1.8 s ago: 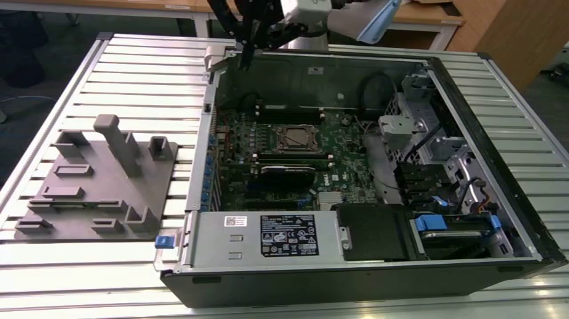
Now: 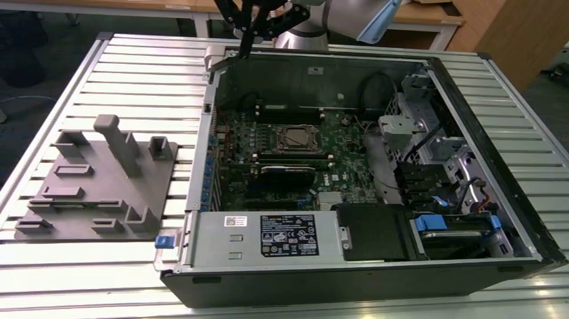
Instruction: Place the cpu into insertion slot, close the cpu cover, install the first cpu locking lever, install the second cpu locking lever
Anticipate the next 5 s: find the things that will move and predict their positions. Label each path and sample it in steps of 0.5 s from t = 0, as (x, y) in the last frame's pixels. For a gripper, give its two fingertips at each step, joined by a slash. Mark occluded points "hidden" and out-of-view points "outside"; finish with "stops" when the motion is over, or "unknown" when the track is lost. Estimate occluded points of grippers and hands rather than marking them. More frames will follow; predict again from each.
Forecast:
gripper: (244, 57)/(244, 56) (244, 57)/(244, 56) (244, 56)/(244, 56) (246, 57)/(246, 57) (248, 57)/(248, 57) (250, 57)/(249, 57) (251, 57)/(251, 57) (253, 57)/(253, 57) (254, 57)/(254, 57) (256, 57)/(255, 57) (260, 57)/(259, 57)

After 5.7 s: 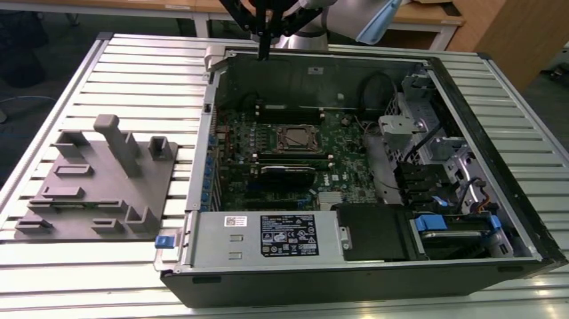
gripper: (263, 58)/(262, 58) (263, 58)/(262, 58) (264, 59)/(263, 59) (264, 60)/(264, 60) (266, 62)/(266, 62) (267, 62)/(267, 62) (267, 63)/(267, 63) (267, 64)/(267, 64) (267, 67)/(267, 67) stops

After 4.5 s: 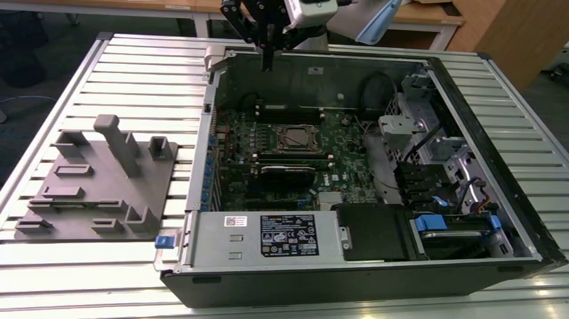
gripper: (267, 68)/(266, 68) (267, 69)/(266, 69) (267, 69)/(266, 69) (267, 70)/(266, 70) (267, 73)/(266, 73) (267, 74)/(266, 74) (267, 77)/(266, 77) (267, 78)/(266, 78) (266, 82)/(266, 82) stops

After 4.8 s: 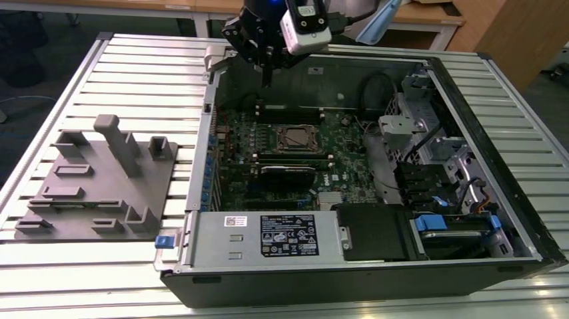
gripper: (266, 84)/(266, 84) (266, 89)/(266, 88) (266, 91)/(266, 91) (269, 92)/(268, 92) (274, 92)/(273, 92) (276, 92)/(276, 92) (276, 93)/(276, 93) (276, 96)/(275, 96) (276, 99)/(275, 98) stops

